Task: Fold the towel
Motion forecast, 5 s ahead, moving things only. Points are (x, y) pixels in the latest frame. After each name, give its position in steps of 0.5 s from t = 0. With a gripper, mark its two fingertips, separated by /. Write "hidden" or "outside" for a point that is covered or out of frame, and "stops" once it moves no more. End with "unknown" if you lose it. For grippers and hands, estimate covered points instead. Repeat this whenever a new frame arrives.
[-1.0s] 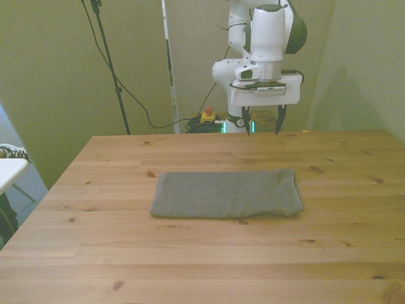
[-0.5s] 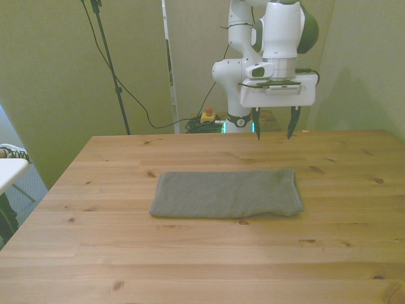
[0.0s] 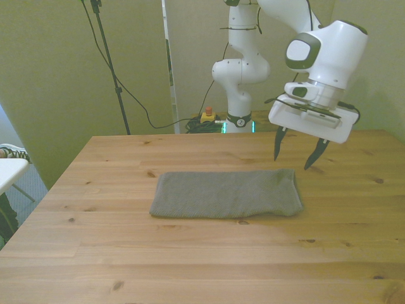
gray towel: (227, 194) (227, 194) (227, 194) (227, 194) (226, 194) (226, 194) (225, 194) (223, 192) (216, 191) (204, 189) (191, 187)
gripper: (277, 159)/(305, 167) (288, 178)/(316, 189) (288, 180)/(315, 190) (279, 181)/(304, 192) (268, 181)/(294, 192) (268, 182)/(290, 192) (271, 185)/(281, 189) (274, 181)/(275, 182) (263, 167)/(264, 168) (227, 164)/(227, 164) (199, 163)/(199, 163)

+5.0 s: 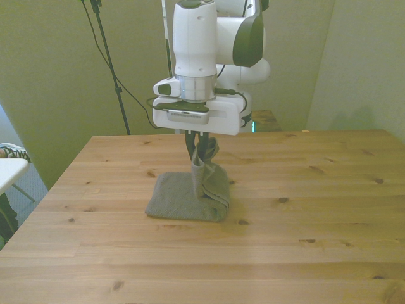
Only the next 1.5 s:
gray towel: (191, 187) (183, 183) (177, 185) (177, 187)
gripper: (199, 163)/(199, 163) (175, 158)/(176, 158) (164, 164)/(165, 164) (156, 157)/(165, 159)

